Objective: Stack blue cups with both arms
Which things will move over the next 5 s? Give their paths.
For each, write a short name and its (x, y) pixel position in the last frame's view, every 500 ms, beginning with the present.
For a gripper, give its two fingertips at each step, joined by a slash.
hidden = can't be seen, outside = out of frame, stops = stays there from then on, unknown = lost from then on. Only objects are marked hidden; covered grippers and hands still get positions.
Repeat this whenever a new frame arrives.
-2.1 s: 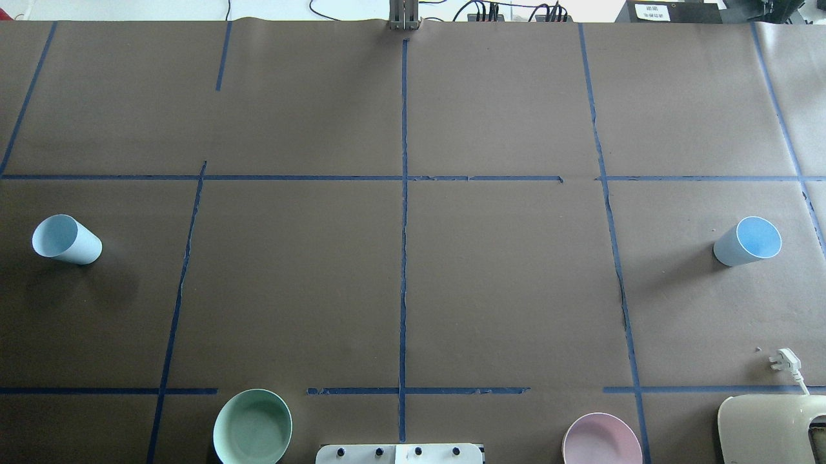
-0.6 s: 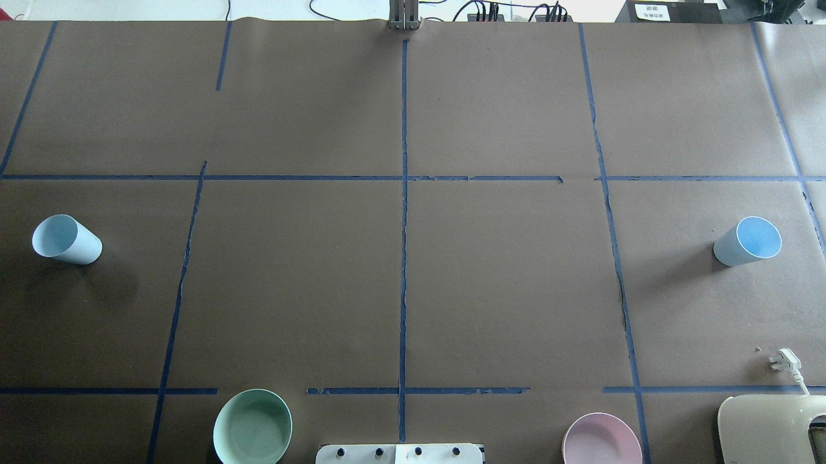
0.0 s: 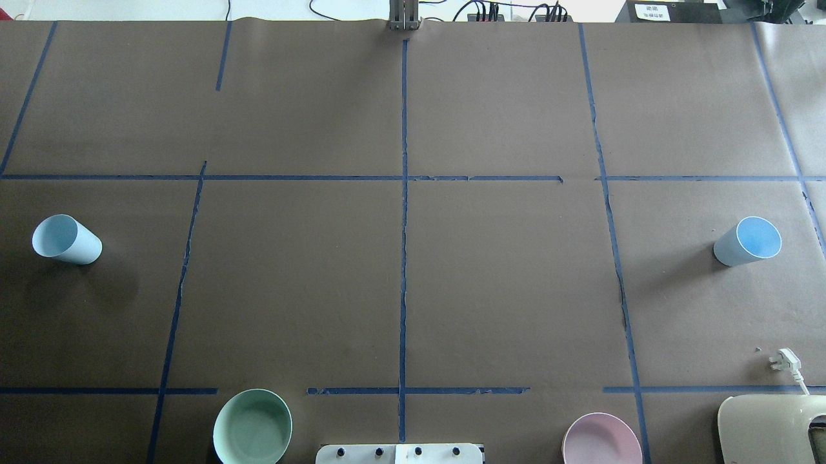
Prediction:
light blue cup: (67, 240) (67, 240) (67, 240) (67, 240) (67, 240) (68, 240) (81, 236) (153, 197) (301, 198) (396, 212) (398, 214)
robot's left gripper: outside outside/(10, 210) (1, 231)/(52, 231) (9, 236)/(59, 236) (23, 242)/(72, 243) (49, 244)/(66, 245) (70, 242)/(73, 242) (143, 200)/(145, 200) (296, 205)/(298, 205) (382, 222)/(384, 222) (399, 231)/(401, 231)

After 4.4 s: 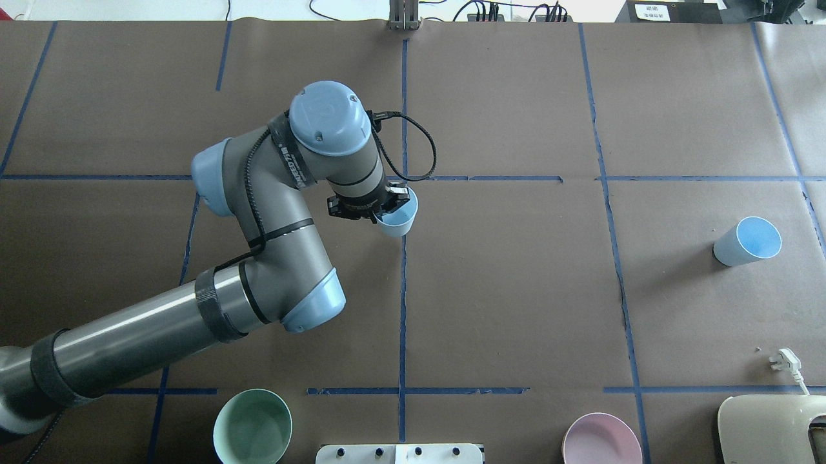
robot's left gripper: (375, 218)/(377, 217) (400, 232)/(402, 232) (387, 224)/(389, 224) (374, 225)/(391, 223) (314, 211)/(365, 209) (170, 181)/(222, 190) outside outside outside stops
robot's right gripper: outside outside outside outside outside outside outside outside (752, 184)/(801, 183) (754, 214)/(802, 211) (747, 235)/(791, 232)

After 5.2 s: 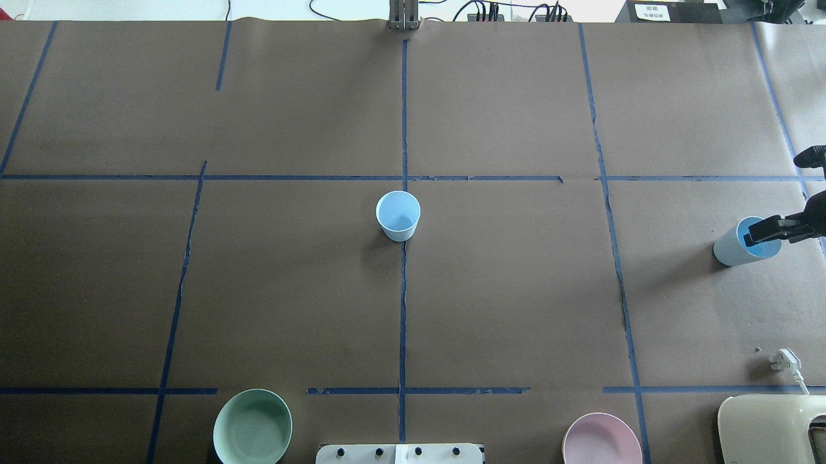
blue cup: (747, 241) (743, 239) (719, 220) (609, 183) (473, 178) (411, 199) (398, 209) stops
robot's right gripper: (744, 240)/(787, 237) (753, 241)/(764, 240) (739, 229)/(741, 229) (629, 177)/(631, 178) (486, 182)/(488, 183) (422, 206)/(424, 207) (416, 211)/(418, 211) (417, 211)/(420, 212) (399, 199)/(438, 209) (463, 157)/(514, 164) (637, 130)/(684, 125)

